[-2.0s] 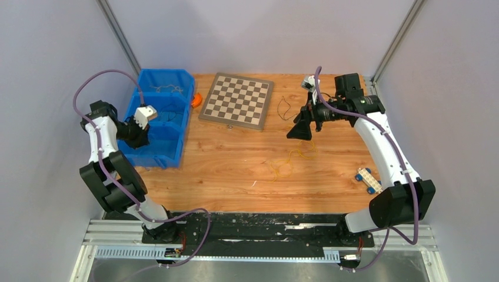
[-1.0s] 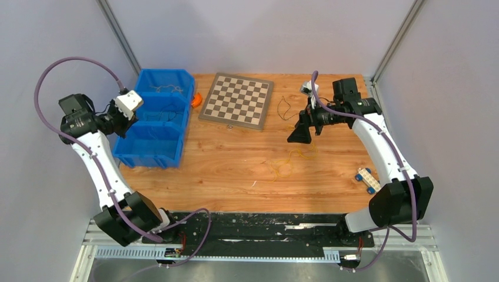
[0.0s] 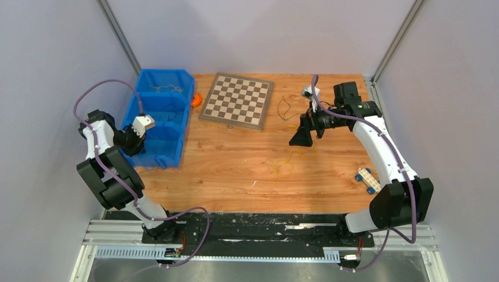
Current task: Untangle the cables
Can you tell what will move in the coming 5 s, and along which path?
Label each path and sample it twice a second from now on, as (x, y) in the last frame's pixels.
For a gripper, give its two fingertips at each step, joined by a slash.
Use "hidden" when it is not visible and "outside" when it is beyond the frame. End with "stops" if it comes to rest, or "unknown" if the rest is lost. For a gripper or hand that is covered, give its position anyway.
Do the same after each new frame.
robot's left gripper: (146, 151)/(146, 151) (141, 127)/(141, 127) (147, 128)/(147, 128) (142, 137)/(142, 137) (133, 136)/(141, 140) (139, 156)/(152, 158) (139, 164)/(153, 163) (144, 150)/(144, 150) (135, 143)/(143, 144) (151, 111)/(170, 122) (214, 120)/(225, 134)
robot's right gripper: (290, 143)/(297, 131) (290, 143)/(297, 131) (289, 145)/(297, 133) (289, 148)/(297, 137) (290, 149)/(297, 139) (290, 150)/(297, 141) (290, 147)/(298, 137) (290, 147)/(299, 138) (291, 146)/(300, 137) (294, 145)/(304, 136) (299, 129)/(312, 120)

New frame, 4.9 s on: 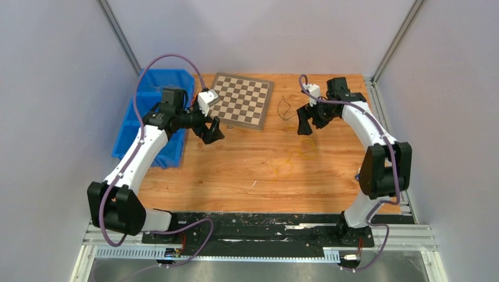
thin dark cable: (292, 109) (292, 109) (293, 103) (291, 73) (277, 80) (267, 99) (238, 109) (190, 97) (158, 102) (154, 105) (155, 113)
robot's left gripper: (213, 121)/(224, 135) (215, 110)/(226, 124) (202, 104)/(214, 114) (205, 87)/(217, 101) (233, 60)/(240, 80) (244, 96)/(244, 96) (244, 97)/(244, 97) (210, 83)/(210, 83) (148, 80)/(148, 80) (136, 87)/(136, 87) (146, 92)/(146, 92)
robot's right gripper: (299, 133)/(312, 124) (298, 120)/(309, 110) (299, 108)/(299, 107) (297, 56)/(298, 55) (259, 71)/(259, 71) (243, 81)/(243, 80) (235, 85)/(235, 85) (240, 89)/(244, 78) (249, 89)/(255, 79) (250, 91)/(256, 80) (252, 95)/(259, 85)

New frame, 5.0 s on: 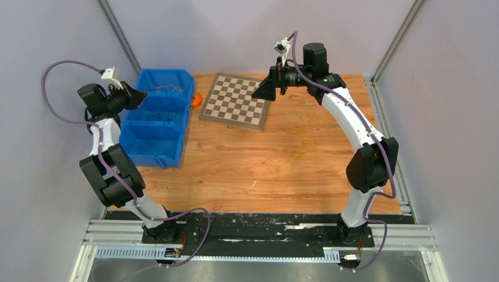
long yellow cable: (302, 136) (302, 136) (302, 136) (302, 136) (296, 133) (255, 89) (244, 95) (236, 86) (216, 54) (211, 44) (203, 38)
short yellow cable: (286, 163) (286, 163) (286, 163) (286, 163) (285, 161) (264, 145) (255, 143) (243, 139) (234, 134) (232, 130) (229, 133)
robot's left gripper: (147, 93)/(147, 93) (142, 103)/(148, 102) (145, 98)/(162, 102) (178, 102)/(193, 112) (176, 97)/(191, 108) (202, 77)/(213, 95) (241, 85)/(245, 107) (247, 92)/(247, 92) (229, 51)/(229, 51) (226, 44)/(226, 44) (214, 31)/(214, 31)
robot's right gripper: (253, 95)/(260, 86) (261, 97)/(269, 87) (278, 111)/(290, 101) (294, 141)/(305, 132) (290, 118)/(290, 117) (258, 73)/(258, 73) (237, 77)/(238, 76) (234, 67)/(234, 67) (252, 84)/(262, 71) (232, 118)/(238, 100) (224, 119)/(224, 118)

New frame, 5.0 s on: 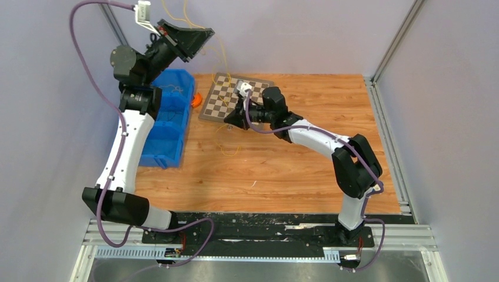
long yellow cable: (203, 37) (166, 37) (152, 54) (163, 84) (164, 87) (164, 87) (164, 87) (164, 87) hidden (164, 87) (164, 87)
short yellow cable: (229, 133) (241, 134) (246, 129) (246, 119) (239, 102) (234, 104) (237, 100) (243, 94) (235, 87) (203, 67) (171, 71)
robot's left gripper: (211, 28)/(211, 28) (155, 7)/(155, 7) (157, 39)/(157, 39) (153, 62)/(168, 62) (173, 76)/(186, 87) (216, 96)/(224, 109) (231, 89)/(235, 96) (234, 84)/(234, 84) (231, 58)/(231, 58) (182, 38)/(182, 38) (156, 53)/(156, 53)
robot's right gripper: (225, 120)/(225, 119) (242, 130)/(243, 129) (246, 124)/(246, 124) (249, 118)/(249, 117) (240, 84)/(240, 83) (237, 73)/(237, 72) (235, 76)/(235, 76) (250, 81)/(250, 80) (226, 97)/(227, 95) (267, 93)/(279, 90) (271, 91)/(284, 86)

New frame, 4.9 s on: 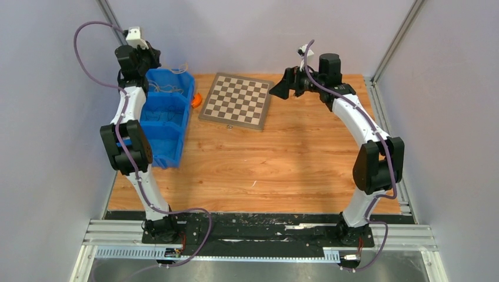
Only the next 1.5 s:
short yellow cable: (173, 69) (160, 85) stops
robot's left gripper: (158, 51)/(158, 51) (139, 60)/(151, 58) (142, 60)/(159, 56) (190, 83)/(204, 83)
robot's right gripper: (271, 91)/(283, 86) (275, 92)/(288, 87) (282, 93)/(296, 88) (318, 114)/(337, 113)

